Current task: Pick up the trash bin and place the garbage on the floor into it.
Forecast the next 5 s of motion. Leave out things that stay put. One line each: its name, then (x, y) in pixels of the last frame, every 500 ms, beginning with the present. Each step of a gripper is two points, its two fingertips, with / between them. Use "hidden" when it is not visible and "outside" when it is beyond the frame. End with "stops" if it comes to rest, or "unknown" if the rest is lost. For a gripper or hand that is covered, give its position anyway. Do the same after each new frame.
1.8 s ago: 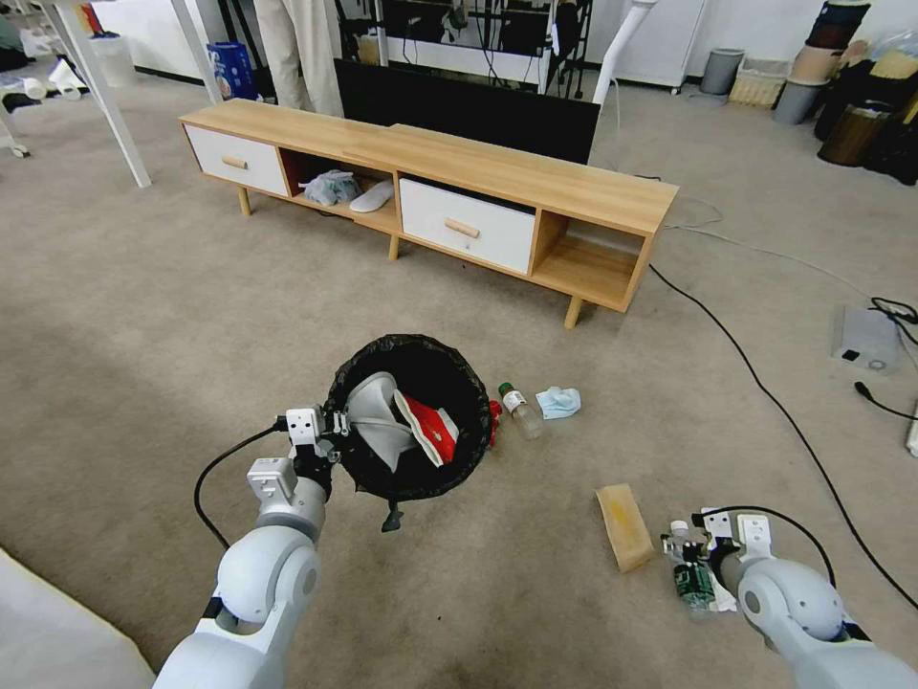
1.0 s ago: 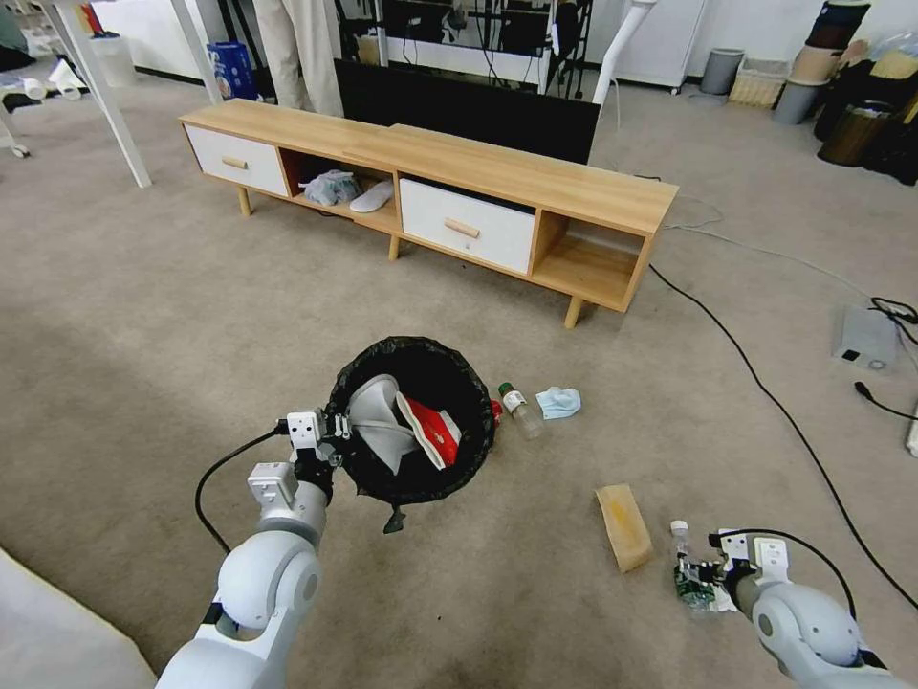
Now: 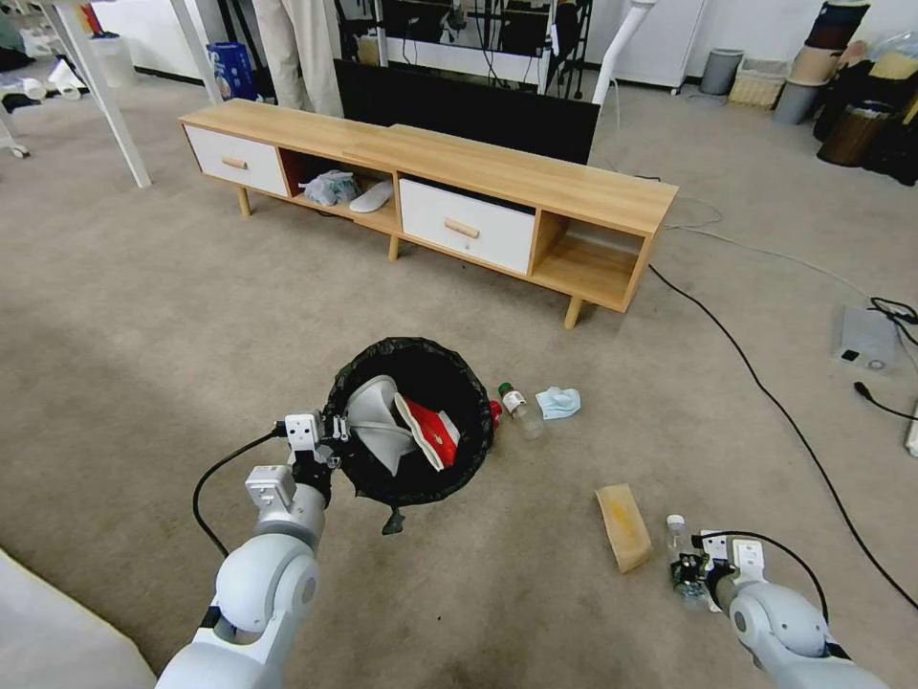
trash bin with black liner: (410, 421) (410, 423) (410, 425) (414, 431) (427, 445) (446, 460) (467, 468) (494, 476) (511, 480) (516, 480) (522, 483)
white-capped plastic bottle with green label: (684, 566) (681, 531) (678, 497) (666, 442) (626, 381) (568, 374) (543, 391) (544, 403) (546, 412) (549, 427) (547, 453)
robot's left gripper: (340, 399)/(343, 398) (337, 399)/(340, 399) (337, 401)/(339, 400) (341, 408)/(344, 408) (362, 425)/(364, 425) (377, 433)/(379, 433) (414, 446)/(416, 446) (438, 449)/(441, 450) (453, 441)/(455, 442) (457, 441)/(460, 441) (462, 445)/(464, 445)
robot's right gripper: (689, 558)/(684, 557) (687, 551)/(682, 550) (687, 509)/(682, 509) (682, 440)/(677, 440) (637, 370)/(632, 373) (570, 361)/(566, 367) (547, 386)/(544, 392) (553, 390)/(550, 396) (560, 411)/(557, 417) (562, 420)/(559, 426) (553, 447)/(551, 452)

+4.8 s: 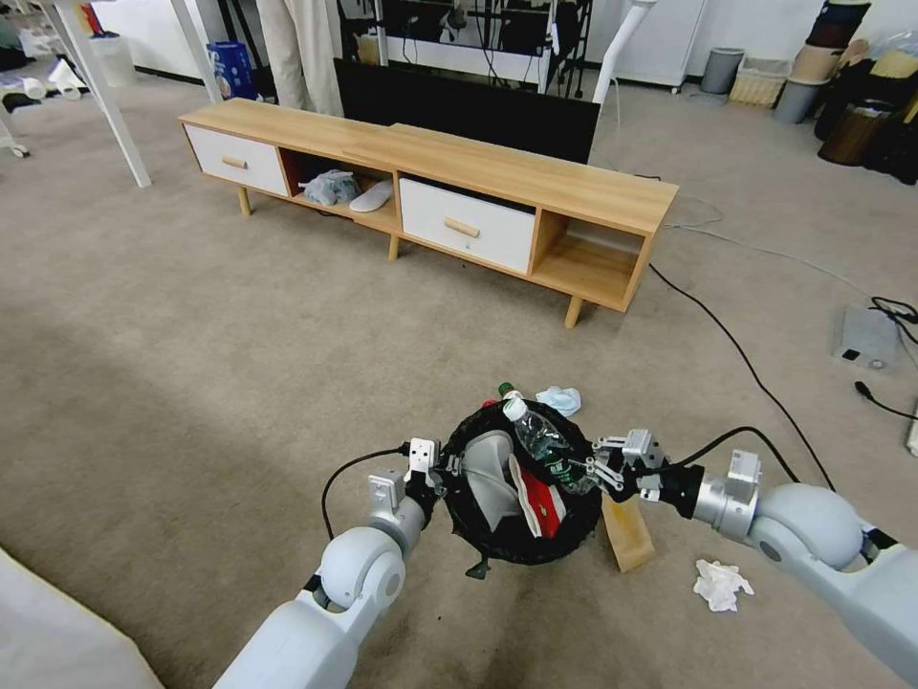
trash bin with black liner: (522, 481) (522, 486) (522, 491) (516, 489) (492, 473) (462, 463) (453, 457) (447, 455) (444, 456) stops
white-capped plastic bottle with green label: (549, 448) (543, 461) (537, 474) (526, 477) (503, 463) (474, 452) (464, 447) (459, 445) (456, 446) stops
robot's left gripper: (461, 443)/(463, 444) (463, 447)/(466, 448) (463, 453)/(465, 454) (450, 450)/(453, 450) (428, 442)/(430, 442) (392, 433)/(395, 433) (387, 431)/(389, 431) (382, 430)/(384, 430) stops
robot's right gripper: (557, 444)/(555, 449) (550, 443)/(545, 452) (563, 427)/(542, 465) (580, 407)/(551, 460) (613, 327)/(574, 384) (663, 312)/(610, 349) (709, 407)/(653, 421) (736, 495)/(678, 504) (752, 534)/(695, 542) (750, 555)/(693, 562) (748, 563)/(692, 568)

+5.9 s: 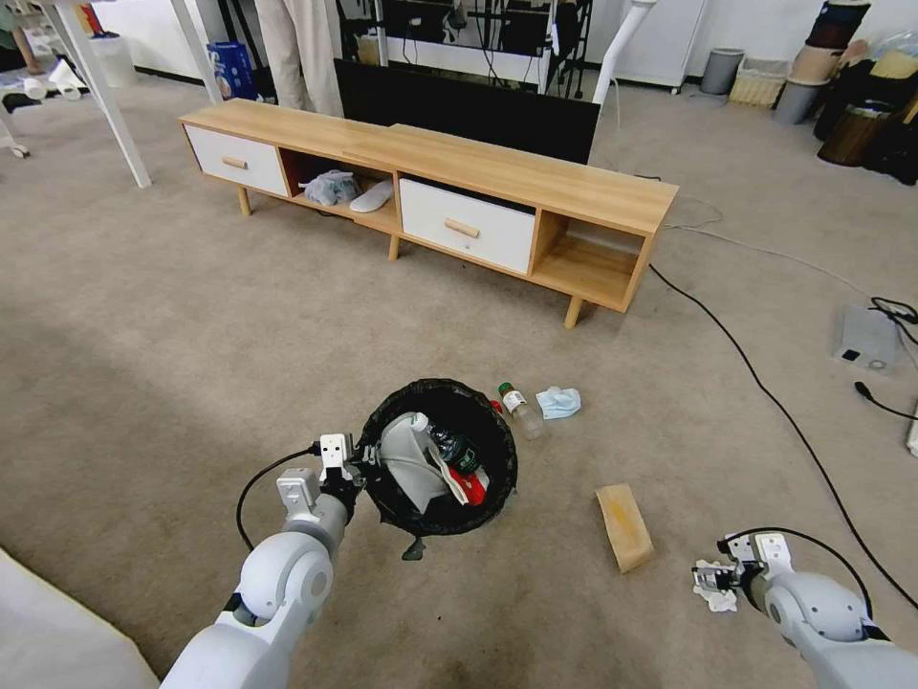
trash bin with black liner: (438, 456) (436, 456) (438, 457) (438, 456) (440, 455) (444, 458) (461, 473) (483, 487) (512, 494) (545, 504) (571, 517)
white-capped plastic bottle with green label: (449, 446) (449, 446) (451, 448) (451, 447) (453, 445) (456, 448) (471, 463) (493, 476) (524, 482) (555, 489) (581, 500)
crumpled white tissue: (721, 586) (721, 586) (721, 583) (721, 569) (714, 534) (673, 458) (618, 408) (588, 409) (593, 446) (596, 466) (598, 473)
brown paper bag: (624, 527) (624, 527) (624, 527) (624, 527) (624, 527) (624, 527) (624, 527) (624, 527) (626, 528) (633, 528) (644, 523)
robot's left gripper: (376, 434)/(378, 434) (374, 433)/(376, 433) (376, 435)/(378, 435) (377, 436)/(379, 436) (380, 434)/(382, 434) (379, 435)/(381, 435) (399, 452)/(402, 452) (419, 473)/(422, 473) (446, 480)/(448, 480) (480, 492)/(482, 492) (507, 503)/(509, 503)
robot's right gripper: (747, 568)/(695, 570) (745, 574)/(695, 576) (732, 573)/(707, 574) (718, 569)/(717, 569) (716, 528)/(716, 528) (668, 440)/(668, 440) (608, 376)/(608, 376) (572, 394)/(572, 395) (583, 435)/(583, 436) (584, 454)/(584, 455) (583, 459)/(583, 460)

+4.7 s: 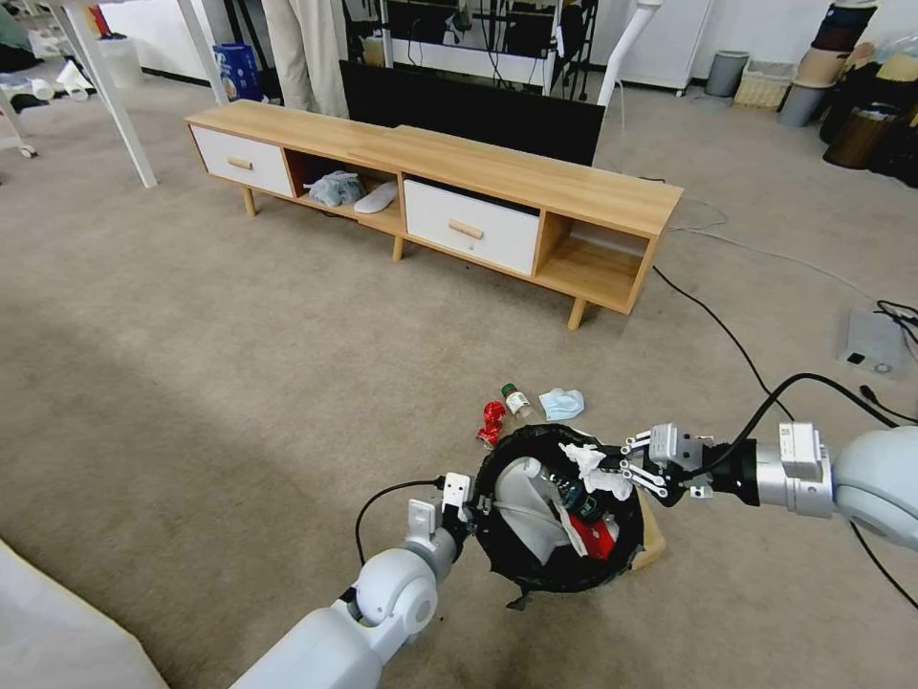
trash bin with black liner: (558, 508) (579, 522) (579, 525) (566, 517) (517, 482) (471, 455) (449, 440) (442, 432) stops
white-capped plastic bottle with green label: (568, 492) (590, 505) (586, 505) (570, 497) (525, 464) (479, 439) (456, 423) (449, 415) stops
crumpled white tissue: (597, 471) (598, 475) (590, 525) (570, 521) (525, 488) (482, 461) (460, 445) (453, 438) stops
robot's left gripper: (488, 497)/(490, 497) (508, 507)/(509, 507) (510, 506)/(511, 506) (502, 501)/(503, 501) (464, 463)/(465, 463) (408, 426)/(409, 426) (389, 421)/(390, 421) (376, 410)/(376, 410) (376, 408)/(377, 408) (375, 407)/(376, 407) (382, 411)/(382, 411)
robot's right gripper: (583, 457)/(583, 457) (585, 460)/(585, 460) (600, 445)/(591, 483) (605, 434)/(592, 504) (601, 379)/(579, 449) (624, 305)/(582, 366) (646, 335)/(600, 380) (674, 435)/(620, 456) (683, 488)/(631, 504) (680, 501)/(631, 514) (656, 516)/(611, 530)

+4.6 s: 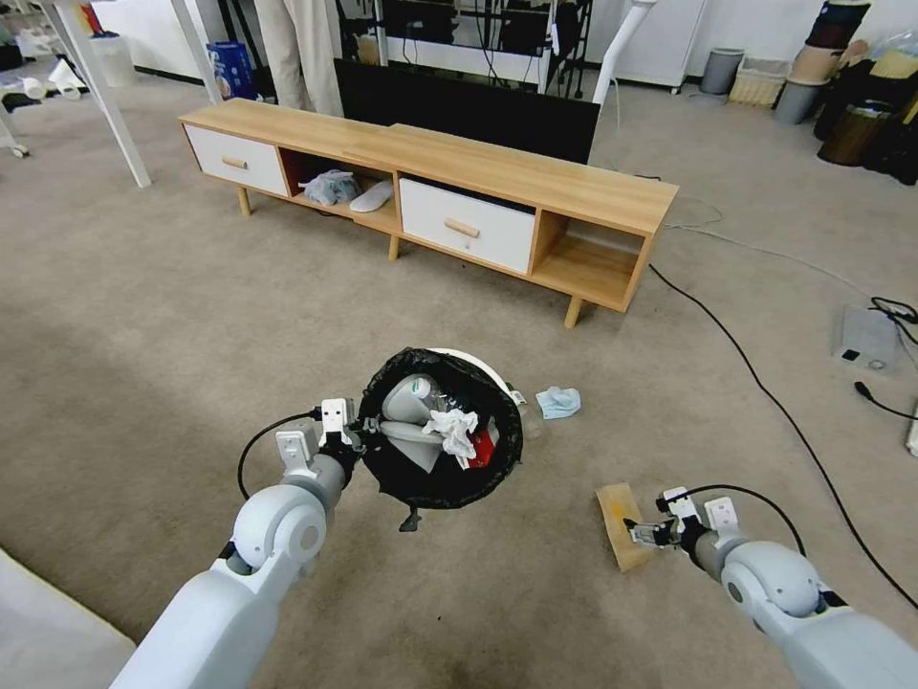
trash bin with black liner: (440, 428) (443, 431) (443, 434) (448, 435) (452, 436) (455, 445) (459, 455) (475, 469) (516, 483) (547, 485) (555, 477)
white-capped plastic bottle with green label: (448, 411) (450, 413) (450, 416) (455, 418) (460, 420) (462, 428) (467, 436) (483, 450) (524, 466) (555, 466) (561, 458)
crumpled white tissue: (452, 435) (455, 436) (455, 439) (459, 441) (464, 443) (466, 451) (471, 460) (486, 475) (525, 491) (555, 493) (563, 489)
brown paper bag: (624, 527) (624, 527) (622, 527) (636, 505) (650, 482) (652, 391) (616, 333) (567, 364) (563, 396) (568, 414) (578, 431)
robot's left gripper: (376, 407)/(376, 407) (381, 412)/(382, 412) (381, 414)/(381, 414) (384, 415)/(384, 415) (391, 417)/(391, 417) (392, 422)/(393, 422) (397, 436)/(397, 436) (416, 446)/(416, 446) (457, 459)/(458, 459) (489, 452)/(490, 452) (495, 448)/(495, 448)
robot's right gripper: (679, 503)/(630, 516) (653, 514)/(608, 528) (625, 514)/(603, 521) (624, 512)/(624, 513) (645, 469)/(645, 469) (665, 379)/(665, 379) (612, 329)/(611, 329) (570, 378)/(570, 379) (573, 401)/(573, 401) (577, 419)/(577, 419) (582, 437)/(582, 437)

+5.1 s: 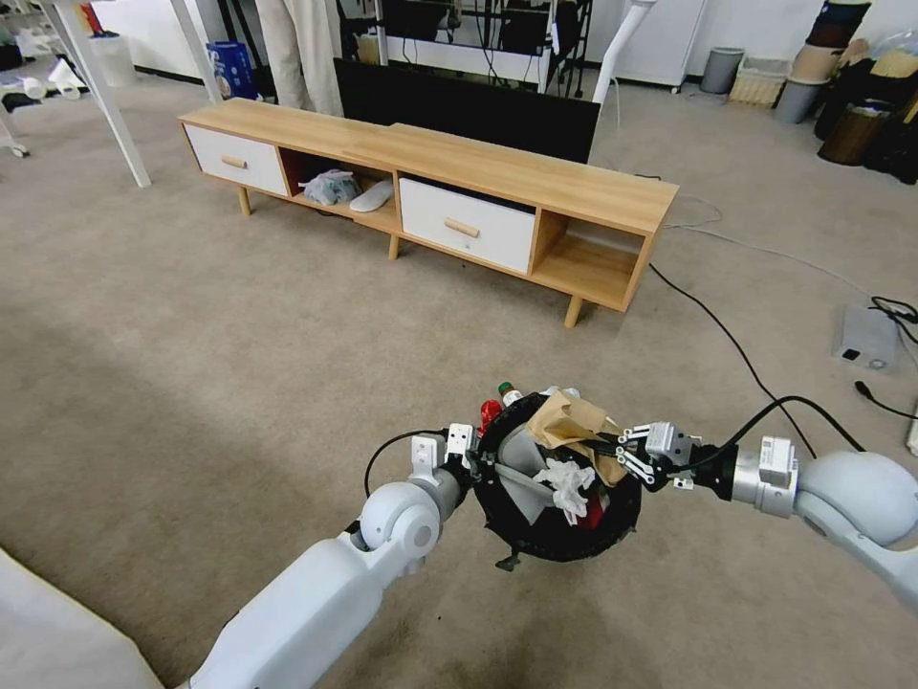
trash bin with black liner: (556, 475) (561, 471) (548, 468) (535, 466) (522, 464) (483, 454) (444, 442) (405, 413) (370, 382) (363, 376) (363, 375)
white-capped plastic bottle with green label: (562, 456) (565, 451) (553, 450) (540, 450) (528, 449) (489, 441) (447, 431) (405, 403) (371, 373) (364, 367) (365, 366)
crumpled white tissue: (565, 488) (567, 481) (558, 478) (549, 476) (541, 474) (504, 462) (465, 449) (429, 419) (396, 388) (391, 382) (393, 380)
brown paper bag: (579, 435) (579, 429) (554, 448) (528, 467) (502, 485) (466, 477) (429, 463) (391, 433) (355, 403) (349, 398) (350, 397)
robot's left gripper: (494, 449)/(495, 449) (495, 450)/(495, 450) (485, 453)/(485, 453) (471, 448)/(472, 448) (464, 447)/(464, 447) (435, 440)/(436, 440) (376, 443)/(377, 443) (341, 415)/(341, 415) (297, 384)/(297, 384) stops
robot's right gripper: (583, 440)/(583, 440) (584, 431)/(580, 442) (590, 403)/(569, 448) (595, 390)/(567, 450) (595, 390)/(567, 449) (608, 341)/(571, 399) (627, 322)/(582, 368) (639, 327)/(589, 366) (633, 343)/(582, 370) (630, 363)/(581, 390) (623, 370)/(575, 398)

